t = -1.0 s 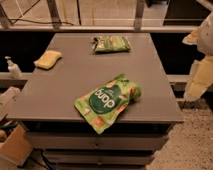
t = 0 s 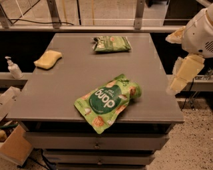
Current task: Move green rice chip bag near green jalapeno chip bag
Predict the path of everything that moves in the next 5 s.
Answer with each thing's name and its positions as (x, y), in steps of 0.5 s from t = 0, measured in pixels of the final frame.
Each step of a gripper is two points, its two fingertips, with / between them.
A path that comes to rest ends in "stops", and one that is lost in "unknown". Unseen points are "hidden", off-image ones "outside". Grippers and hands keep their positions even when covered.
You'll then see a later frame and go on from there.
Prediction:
green Dang rice chip bag: (107, 101) (107, 101) (107, 101) (107, 101) (107, 101) (105, 101) (101, 102) (103, 99) (108, 98) (119, 87) (118, 88)
robot gripper with yellow fingers: (166, 39)/(170, 92) (155, 49)/(158, 99) (143, 58)/(145, 107) (134, 66)/(136, 112) (130, 72)/(130, 112) (127, 78)/(125, 109) (126, 82)/(123, 102) (128, 83)/(127, 94) (132, 80)/(131, 90) (139, 70)/(137, 78) (138, 70)/(136, 79)

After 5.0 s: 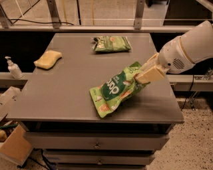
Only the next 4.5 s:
green Dang rice chip bag: (118, 88) (120, 75) (126, 62) (131, 54) (132, 52) (132, 51) (130, 52) stops
robot gripper with yellow fingers: (138, 70)/(136, 79) (138, 59)/(136, 66) (142, 48)/(140, 53) (145, 41)/(144, 45) (146, 39)/(144, 43) (146, 40)/(144, 44) (144, 43)/(143, 49) (144, 42)/(141, 55) (148, 32)/(141, 62) (162, 27)/(151, 62)

